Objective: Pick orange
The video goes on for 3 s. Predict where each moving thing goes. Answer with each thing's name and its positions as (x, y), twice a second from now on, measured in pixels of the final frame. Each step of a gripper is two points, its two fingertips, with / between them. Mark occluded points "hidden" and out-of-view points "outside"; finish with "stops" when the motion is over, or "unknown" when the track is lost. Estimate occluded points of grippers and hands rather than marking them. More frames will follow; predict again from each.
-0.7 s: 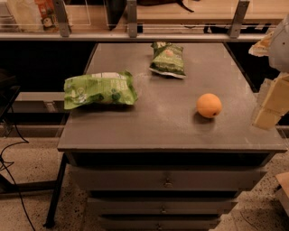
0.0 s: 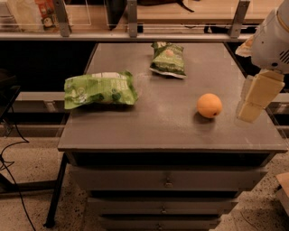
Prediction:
robot gripper: (242, 125)/(236, 53) (233, 126)/(232, 62) (224, 127)/(227, 70) (217, 129)/(225, 78) (211, 127)/(220, 83) (205, 122)/(213, 88) (201, 115)/(205, 93)

